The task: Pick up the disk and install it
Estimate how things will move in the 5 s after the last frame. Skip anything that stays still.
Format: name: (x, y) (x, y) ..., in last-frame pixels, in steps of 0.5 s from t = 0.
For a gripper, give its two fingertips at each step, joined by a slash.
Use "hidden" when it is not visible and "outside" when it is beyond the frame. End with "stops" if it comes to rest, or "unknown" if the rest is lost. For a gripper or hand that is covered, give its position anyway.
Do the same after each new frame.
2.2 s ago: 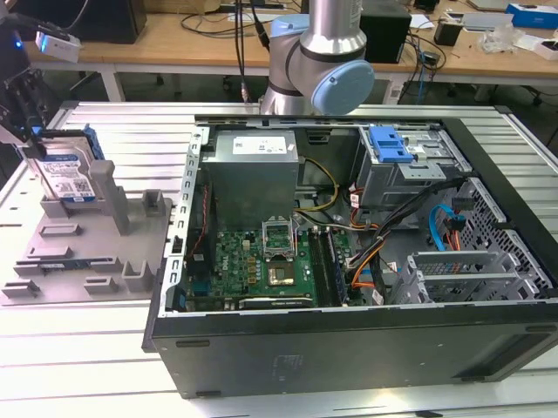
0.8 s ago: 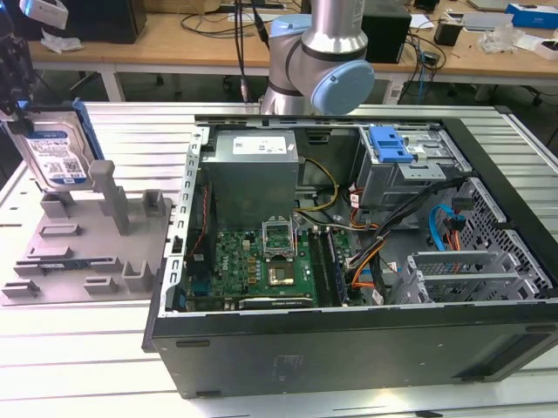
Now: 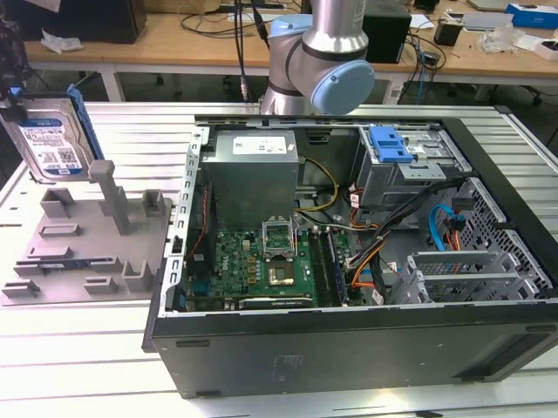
hard disk in blue caddy: (51, 138) (46, 127) (42, 117) (37, 106) (32, 95) (24, 75) (28, 74) (35, 77) (46, 80) (57, 82) (69, 84)
gripper: (22, 111)/(15, 122) (17, 101)/(9, 112) (12, 91)/(3, 101) (6, 78)/outside (0, 66)/outside outside outside outside (10, 46)/outside (24, 48)/(14, 59) (37, 51)/(27, 62)

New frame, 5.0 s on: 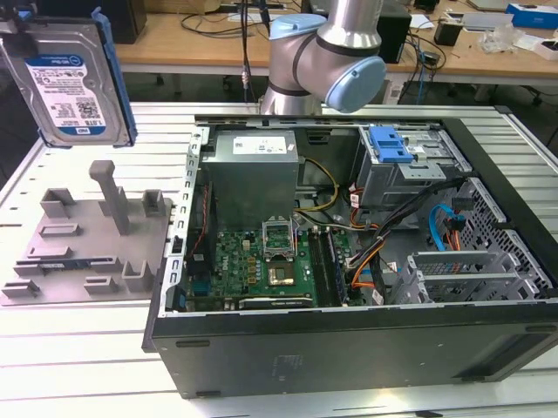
hard disk in blue caddy: (69, 84) (89, 91) (104, 96) (122, 100) (141, 104) (161, 107) (180, 111) (198, 115) (217, 119) (236, 123) (257, 127)
gripper: (37, 51)/(27, 62) (56, 55)/(48, 67) (73, 59)/(66, 72) (90, 63)/(83, 76) (111, 67)/(105, 80) (131, 70)/(126, 83) (153, 73)/(148, 87) (169, 77)/(166, 91) (189, 81)/(187, 96) (207, 86)/(206, 101) (227, 89)/(228, 104)

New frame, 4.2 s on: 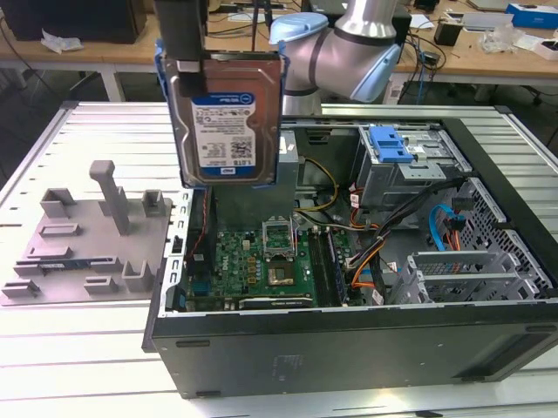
hard disk in blue caddy: (224, 121) (244, 125) (265, 129) (285, 132) (306, 135) (321, 136) (335, 137) (341, 138) stops
gripper: (195, 83)/(193, 97) (215, 87)/(214, 102) (236, 90)/(236, 105) (258, 93)/(260, 108) (280, 95)/(284, 111) (300, 97)/(305, 113) (313, 97)/(318, 113) stops

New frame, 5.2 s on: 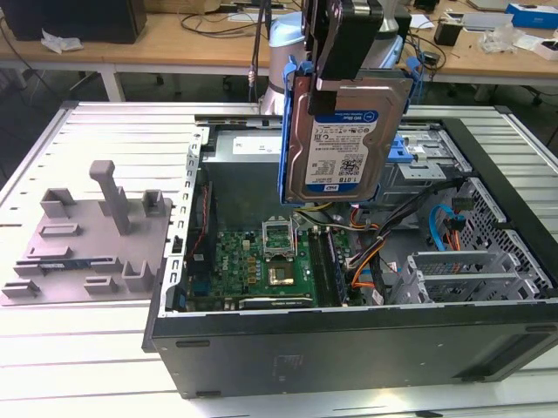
hard disk in blue caddy: (341, 138) (341, 138) (342, 139) (342, 140) (344, 141) (345, 142) (351, 145) (364, 149) (382, 155) (399, 163) (415, 172)
gripper: (314, 97)/(319, 113) (314, 98)/(319, 114) (315, 98)/(319, 115) (317, 100)/(320, 117) (318, 101)/(322, 118) (318, 101)/(322, 118) (321, 103)/(325, 120) (339, 107)/(343, 124) (358, 111)/(364, 129) (375, 119)/(382, 138) (392, 128)/(400, 148)

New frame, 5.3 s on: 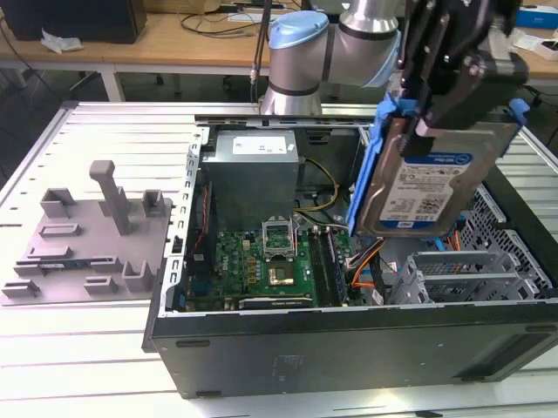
hard disk in blue caddy: (425, 177) (454, 182) (479, 186) (497, 189) (502, 191) (506, 192) (506, 192) stops
gripper: (407, 134)/(416, 154) (441, 139)/(453, 160) (467, 142)/(480, 163) (484, 145)/(498, 166) (487, 146)/(501, 167) (490, 146)/(504, 167) (490, 147)/(504, 167) (492, 149)/(506, 170) stops

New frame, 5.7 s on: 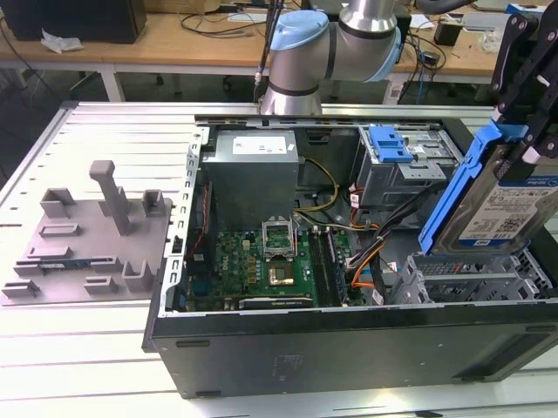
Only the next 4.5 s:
hard disk in blue caddy: (510, 198) (510, 200) (510, 202) (510, 205) (510, 207) (509, 209) (507, 211) (506, 212) (504, 214) (501, 217)
gripper: (493, 153)/(508, 175) (492, 156)/(507, 177) (492, 158)/(508, 180) (493, 161)/(509, 183) (492, 163)/(508, 185) (491, 165)/(506, 187) (489, 167)/(505, 189) (488, 169)/(503, 191) (487, 172)/(502, 193) (485, 175)/(500, 197)

